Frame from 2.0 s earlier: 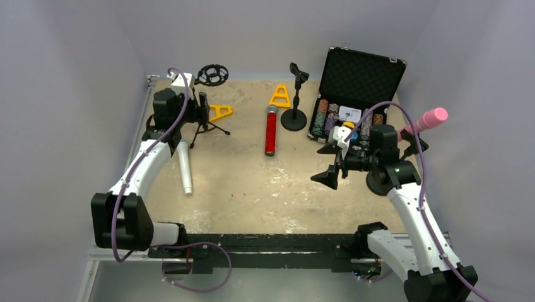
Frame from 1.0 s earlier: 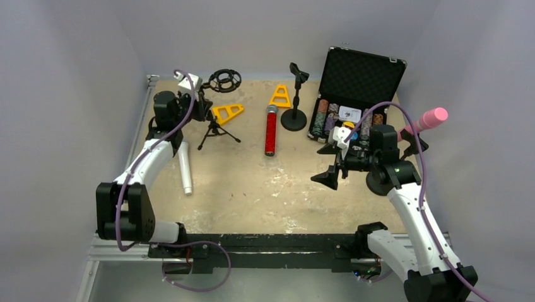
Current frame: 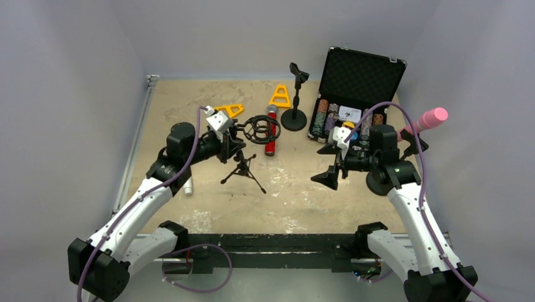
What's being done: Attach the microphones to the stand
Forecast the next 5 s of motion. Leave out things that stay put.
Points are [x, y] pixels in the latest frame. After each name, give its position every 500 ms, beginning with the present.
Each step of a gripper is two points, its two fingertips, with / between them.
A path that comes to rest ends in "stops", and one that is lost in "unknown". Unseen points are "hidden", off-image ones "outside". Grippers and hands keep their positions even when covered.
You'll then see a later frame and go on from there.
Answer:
black tripod stand with shock mount: [250, 151] [252, 156] [254, 160] stops
robot's left gripper: [244, 141]/[245, 143] [249, 147]/[250, 149] [247, 146]/[253, 154] [231, 144]/[248, 162] [204, 143]/[227, 159] [180, 147]/[206, 152] [176, 152]/[202, 154] [175, 159]/[200, 159] [178, 161]/[201, 160] [178, 168]/[197, 165] [184, 170]/[192, 168]

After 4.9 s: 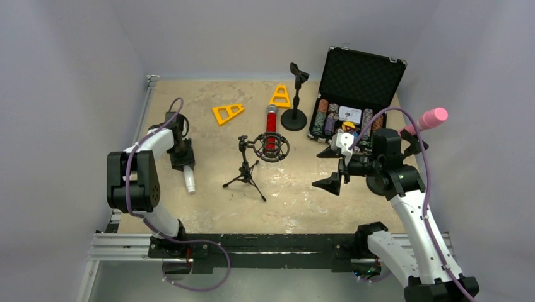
white microphone: [186, 164] [188, 164] [193, 145] [203, 136] [206, 133] [216, 139] [232, 141] [249, 143] [259, 145] [271, 135] [282, 116]
robot's left gripper: [184, 170]/[192, 168] [186, 170]/[195, 168] [191, 152]/[199, 150] [202, 140]/[210, 143] [208, 136]/[215, 144] [219, 143]/[224, 153] [232, 146]/[236, 157] [249, 147]/[252, 159] [258, 149]/[261, 160] [269, 141]/[272, 152] [283, 117]/[287, 128]
robot's right gripper: [312, 183]/[317, 156] [312, 183]/[317, 156] [312, 183]/[317, 156] [314, 187]/[317, 160] [320, 194]/[319, 164] [320, 196]/[318, 165] [320, 196]/[318, 165] [318, 198]/[317, 167] stops

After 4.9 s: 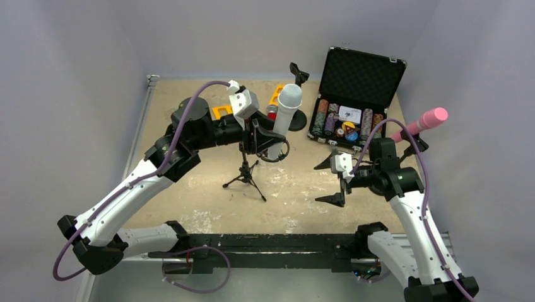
white microphone: [283, 120] [281, 103] [278, 120] [274, 141] [272, 150] stops
robot's left gripper: [282, 126]/[285, 136] [280, 107]/[285, 117] [276, 129]/[281, 137] [266, 127]/[278, 143] [238, 132]/[255, 156] [224, 160]/[240, 182] [228, 157]/[244, 179] [232, 152]/[247, 174] [239, 149]/[253, 173] [243, 145]/[256, 169] [247, 145]/[257, 162]

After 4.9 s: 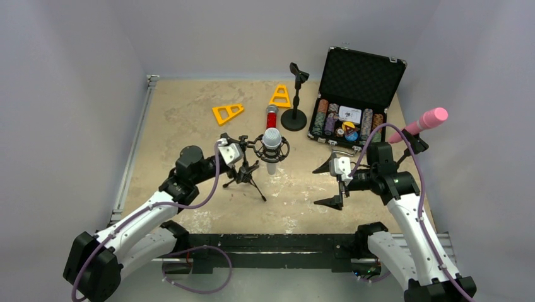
black tripod stand with shock mount: [255, 162] [252, 162] [223, 140] [189, 116] [181, 112] [178, 112] stops
white microphone: [272, 150] [269, 156] [236, 123] [200, 91] [192, 88] [187, 86] [183, 86] stops
robot's left gripper: [247, 144]/[258, 165] [252, 151]/[253, 153] [213, 128]/[215, 129] [178, 104]/[180, 104] [172, 101]/[174, 101] [170, 104]/[173, 104] [165, 104]/[177, 104] [152, 114]/[177, 112] [163, 136]/[188, 134] [186, 145]/[210, 153] [193, 148]/[216, 157]
robot's right gripper: [314, 202]/[313, 172] [314, 202]/[313, 173] [314, 202]/[313, 173] [314, 203]/[313, 173] [314, 203]/[313, 173] [314, 203]/[313, 173] [314, 203]/[313, 173] [314, 204]/[313, 174] [315, 204]/[314, 174] [319, 192]/[319, 162] [318, 176]/[323, 149]

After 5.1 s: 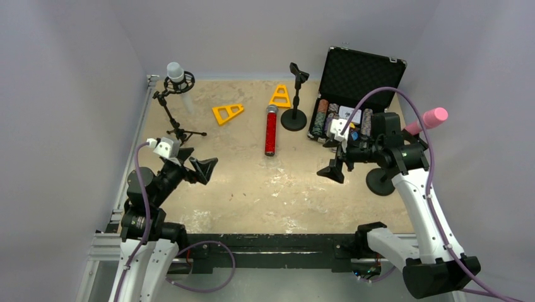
black round-base microphone stand: [295, 99] [295, 99] [295, 99] [295, 99] [295, 99] [295, 99] [295, 99] [295, 99] [295, 99] [296, 99] [297, 111]
robot's right gripper: [318, 172]/[324, 146] [318, 159]/[326, 133] [317, 155]/[325, 129] [316, 151]/[325, 125] [316, 150]/[324, 124] [316, 147]/[325, 122] [313, 136]/[325, 112] [305, 102]/[324, 85] [288, 67]/[307, 55] [292, 69]/[295, 67] [296, 73]/[298, 72]

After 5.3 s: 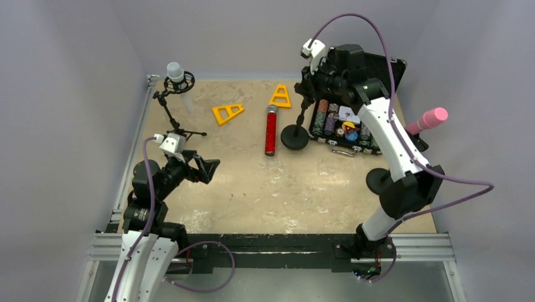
black round-base microphone stand: [298, 119] [299, 159] [299, 175] stops
robot's left gripper: [197, 151]/[219, 160] [197, 151]/[219, 160] [198, 152]/[219, 161] [201, 152]/[222, 162] [209, 152]/[227, 162] [215, 153]/[231, 157] [222, 152]/[241, 155] [233, 147]/[253, 151] [241, 136]/[262, 141] [255, 140]/[272, 145] [262, 147]/[278, 150]
robot's right gripper: [298, 88]/[300, 86] [291, 139]/[292, 137] [291, 152]/[292, 148] [294, 165]/[298, 141] [316, 179]/[323, 147] [316, 192]/[321, 164] stops

